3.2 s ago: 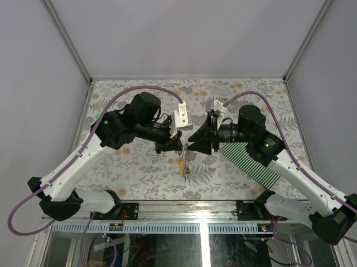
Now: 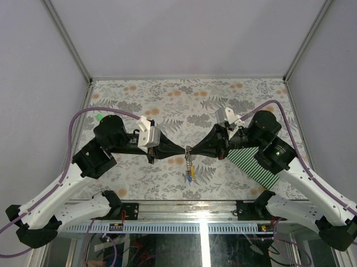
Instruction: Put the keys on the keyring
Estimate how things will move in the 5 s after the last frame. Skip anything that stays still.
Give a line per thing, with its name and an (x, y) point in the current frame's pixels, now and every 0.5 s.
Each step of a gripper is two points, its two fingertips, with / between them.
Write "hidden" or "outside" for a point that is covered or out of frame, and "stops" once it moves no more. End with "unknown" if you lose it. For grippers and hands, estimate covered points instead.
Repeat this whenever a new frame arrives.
large keyring with yellow grip and keys: (190, 163) (189, 160) (189, 158) (192, 154) (197, 154) (204, 157) (204, 159) (195, 162) (185, 165) (181, 167) (181, 167)
robot's left gripper: (186, 152)/(186, 152) (186, 151)/(186, 151) (187, 149)/(187, 150) (186, 145)/(187, 152) (183, 129)/(189, 139) (153, 117)/(164, 120) (145, 119)/(160, 120) (130, 123)/(147, 121) (122, 133)/(139, 127) (126, 138)/(143, 132) (141, 143)/(156, 139)
robot's right gripper: (190, 151)/(190, 151) (191, 147)/(191, 147) (191, 143)/(191, 143) (191, 138)/(191, 138) (200, 139)/(200, 139) (208, 143)/(208, 143) (206, 145)/(206, 145) (190, 142)/(190, 142) (177, 150)/(179, 148) (182, 153)/(189, 147) (194, 152)/(202, 147)

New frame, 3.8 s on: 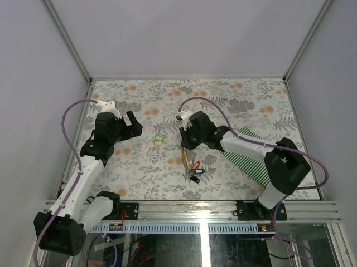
large keyring with yellow grip and keys: (189, 164) (181, 167) stops
key with yellow tag: (158, 143) (158, 143) (158, 143) (158, 143) (158, 143) (158, 143) (157, 146) (155, 155) (153, 157) hidden hidden
robot's left gripper: (123, 130)/(141, 125) (123, 135)/(140, 129) (135, 141)/(151, 137) (147, 143)/(158, 142) (149, 140)/(157, 139) (151, 140)/(155, 140) (155, 139)/(155, 139) (149, 154)/(151, 153) (148, 149)/(153, 148) (158, 150)/(165, 150) (168, 164)/(177, 164)
robot's right gripper: (182, 145)/(183, 145) (174, 156)/(179, 151) (191, 151)/(199, 146) (195, 151)/(203, 147) (195, 152)/(204, 148) (195, 154)/(203, 149) (196, 155)/(204, 150) (196, 155)/(204, 151) (194, 155)/(202, 151) (186, 153)/(192, 151) (192, 151)/(199, 149)

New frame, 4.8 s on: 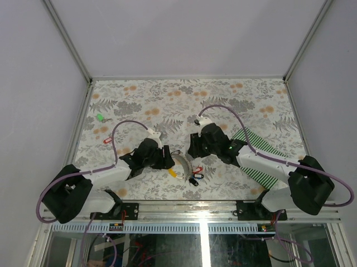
large keyring with yellow grip and keys: (181, 167) (186, 168) (191, 169) (191, 169) (191, 169) (195, 168) (199, 167) (202, 166) stops
key with black-and-white tag: (175, 152) (178, 154) (180, 156) (180, 156) (180, 156) (181, 157) (183, 158) stops
robot's left gripper: (165, 162)/(174, 162) (174, 168)/(183, 169) (169, 160)/(180, 160) (151, 150)/(163, 149) (150, 151)/(163, 150) (150, 149)/(162, 148) (153, 150)/(165, 150) (170, 146)/(180, 146) (190, 147)/(200, 148) (189, 148)/(199, 148) (186, 153)/(196, 153)
robot's right gripper: (189, 152)/(196, 150) (198, 153)/(205, 150) (199, 160)/(205, 158) (187, 171)/(193, 169) (187, 175)/(196, 172) (196, 171)/(207, 168) (196, 165)/(205, 161) (201, 162)/(210, 159) (206, 158)/(218, 155) stops

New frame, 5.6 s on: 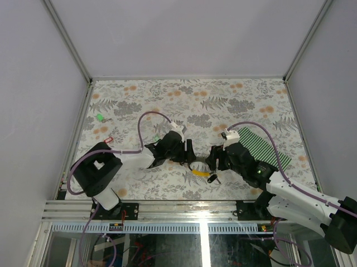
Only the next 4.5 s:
key with black-and-white tag: (183, 160) hidden hidden hidden (181, 171) stops
robot's left gripper: (184, 157)/(195, 157) (184, 160)/(195, 161) (185, 164)/(196, 165) (186, 166)/(198, 168) (171, 148)/(183, 148) (155, 144)/(166, 142) (164, 152)/(172, 151) (177, 155)/(183, 153) (183, 157)/(188, 155) (184, 156)/(189, 153)
robot's right gripper: (207, 160)/(219, 157) (207, 161)/(219, 158) (207, 161)/(219, 158) (207, 160)/(220, 158) (203, 164)/(216, 160) (188, 162)/(196, 159) (187, 162)/(193, 160) stops

